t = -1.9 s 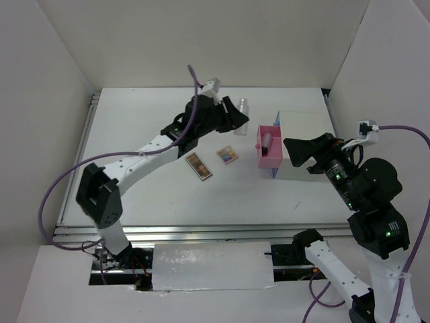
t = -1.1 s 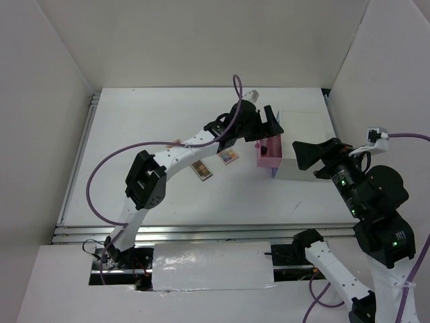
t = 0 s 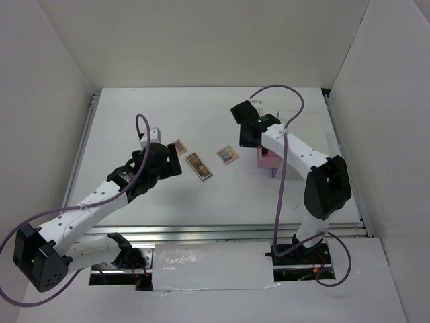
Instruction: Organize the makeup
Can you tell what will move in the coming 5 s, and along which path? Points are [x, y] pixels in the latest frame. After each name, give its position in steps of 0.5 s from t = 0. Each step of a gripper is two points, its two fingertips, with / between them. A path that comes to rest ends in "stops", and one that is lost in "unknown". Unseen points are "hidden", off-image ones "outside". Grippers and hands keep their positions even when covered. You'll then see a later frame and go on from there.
pink drawer: [270, 147] [278, 148] [283, 148] [285, 148] stops
robot's left gripper: [154, 168]/[178, 163] [161, 170]/[184, 167] [167, 170]/[190, 167] [176, 169]/[197, 167] [230, 160]/[245, 153] [269, 158]/[278, 151] [274, 152]/[279, 147] [265, 159]/[271, 151] [271, 152]/[276, 146] [273, 151]/[277, 146] [275, 149]/[277, 147]
robot's right gripper: [251, 143]/[251, 143] [269, 146]/[269, 146] [281, 145]/[281, 145] [285, 147]/[285, 147] [266, 127]/[287, 131] [270, 146]/[288, 146] [267, 151]/[284, 150] [265, 152]/[282, 151] stops

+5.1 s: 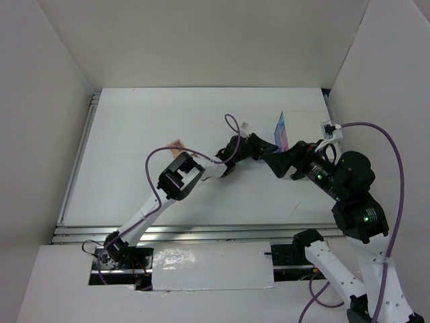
blue drawer: [279, 153] [279, 153] [279, 153] [278, 153] [275, 153] [270, 153] stops
robot's left gripper: [275, 149]/[277, 147] [276, 152]/[279, 146] [277, 151]/[279, 148] [274, 153]/[276, 150] [266, 152]/[268, 149] [256, 151]/[258, 148] [247, 153]/[254, 145] [230, 143]/[245, 132] [214, 151]/[231, 139] [218, 156]/[236, 146] [218, 155]/[237, 149]

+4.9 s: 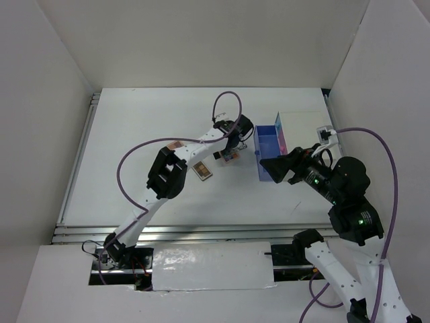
multicolored square palette: [230, 155] [229, 154] [238, 151] [250, 148] [267, 144] [271, 155] [271, 160] [271, 160] hidden hidden [271, 160]
long brown eyeshadow palette: [199, 166] [199, 166] [199, 166] [199, 166] [199, 166] [199, 166] [199, 166] [199, 166] [199, 166] [200, 166] [218, 152]
robot's left gripper: [218, 156]/[236, 148] [218, 155]/[235, 153] [213, 160]/[232, 160] [230, 149]/[250, 149] [265, 134]/[283, 132] [260, 140]/[279, 137] [253, 139]/[273, 136] [139, 142]/[158, 127] [116, 172]/[139, 159] [116, 175]/[141, 165] [118, 173]/[143, 164]
robot's right gripper: [260, 158]/[277, 155] [267, 161]/[283, 156] [267, 161]/[283, 156] [266, 157]/[283, 154] [269, 154]/[286, 151] [268, 153]/[286, 152] [267, 153]/[284, 151] [220, 144]/[240, 141] [193, 165]/[212, 157] [194, 171]/[209, 164] [205, 170]/[218, 165]

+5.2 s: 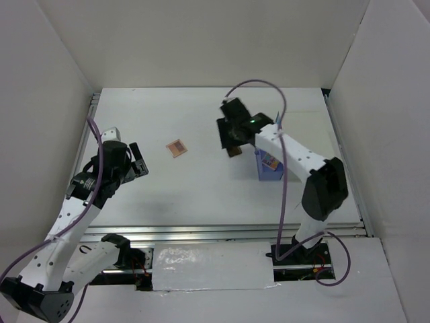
long brown eyeshadow palette: [231, 143] [278, 132] [274, 136] [268, 146] [268, 149] [266, 149] [266, 149] [266, 149] [266, 149] [266, 149] hidden
small peach square palette: [177, 148] [177, 148] [177, 148] [177, 148] [177, 148] [177, 148] [177, 148] [177, 148] [181, 149] [189, 152] [189, 153]
robot's left gripper: [119, 173]/[144, 164] [123, 173]/[148, 166] [124, 172]/[148, 165] [124, 173]/[148, 166] [125, 172]/[150, 166] [121, 173]/[146, 165] [115, 175]/[140, 165] [117, 175]/[141, 165] [120, 174]/[144, 165] [138, 172]/[158, 160] [173, 145]/[193, 142]
robot's right gripper: [226, 144]/[239, 141] [274, 134]/[288, 134] [268, 136]/[282, 135] [261, 148]/[275, 146] [259, 150]/[280, 148] [218, 143]/[240, 138] [174, 151]/[193, 146] [166, 150]/[185, 144] [167, 154]/[186, 147] [180, 140]/[202, 133] [217, 145]/[241, 140]

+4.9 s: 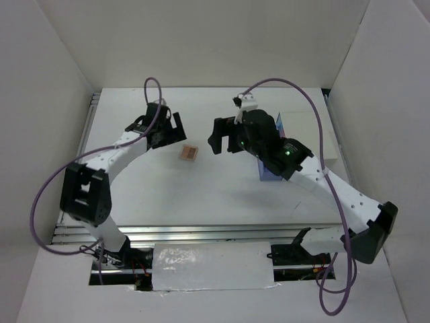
blue drawer: [269, 153] [269, 153] [269, 153] [269, 153] [269, 153] [269, 153] [269, 153] [271, 153] [277, 153] [281, 153] [281, 153]
small peach square palette: [189, 153] [189, 153] [192, 152] [238, 136] [269, 139] [270, 154] [271, 165] [271, 165] hidden hidden hidden
robot's left gripper: [166, 144]/[186, 137] [178, 152]/[198, 152] [182, 155]/[199, 156] [226, 137]/[242, 138] [261, 142]/[274, 140] [262, 139]/[278, 136] [232, 151]/[252, 146] [251, 152]/[259, 150] [267, 152]/[278, 150] [271, 156]/[283, 151] [210, 143]/[232, 136]
robot's right gripper: [209, 138]/[233, 133] [236, 148]/[259, 143] [239, 151]/[261, 145] [263, 147]/[285, 143] [271, 149]/[293, 145] [275, 149]/[296, 145] [274, 149]/[296, 145] [275, 150]/[297, 147] [276, 152]/[298, 148] [278, 156]/[299, 151] [280, 156]/[303, 154]

